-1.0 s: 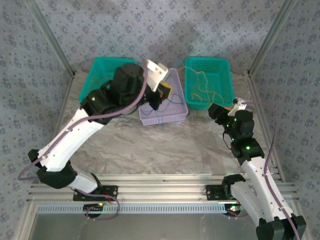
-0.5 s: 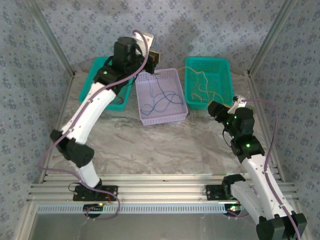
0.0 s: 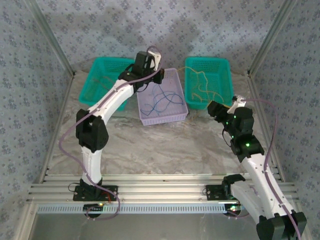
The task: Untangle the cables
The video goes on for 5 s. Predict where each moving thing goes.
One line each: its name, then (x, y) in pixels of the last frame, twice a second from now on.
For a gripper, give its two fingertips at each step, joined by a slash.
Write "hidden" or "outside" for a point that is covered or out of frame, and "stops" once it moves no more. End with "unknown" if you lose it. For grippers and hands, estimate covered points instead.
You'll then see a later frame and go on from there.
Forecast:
robot's left gripper: (162, 73)/(162, 73) (157, 80)/(172, 83) (150, 70)/(168, 73) (132, 85)/(150, 89) (126, 85)/(145, 90) (125, 86)/(145, 91) (125, 86)/(145, 91) (126, 86)/(146, 91) stops
robot's right gripper: (212, 102)/(221, 106) (205, 105)/(214, 109) (203, 71)/(213, 75) (199, 75)/(209, 75) (206, 81)/(208, 81) (217, 72)/(218, 72) (217, 75)/(218, 75) (212, 86)/(213, 86) (211, 83)/(218, 84) (207, 77)/(217, 80) (192, 109)/(201, 112)

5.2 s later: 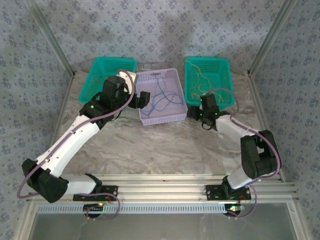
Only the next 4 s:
robot's left gripper: (127, 88)/(147, 93) (126, 88)/(145, 93) (126, 88)/(145, 93) (126, 88)/(145, 93) (126, 88)/(145, 94) (124, 89)/(143, 93) (93, 105)/(113, 102) (78, 123)/(96, 117) (87, 120)/(104, 117)
robot's right gripper: (190, 112)/(199, 115) (192, 115)/(196, 117) (198, 108)/(198, 108) (212, 71)/(212, 71) (203, 75)/(210, 78) (211, 73)/(229, 78) (218, 115)/(235, 119) (217, 116)/(234, 118) (217, 113)/(235, 115)

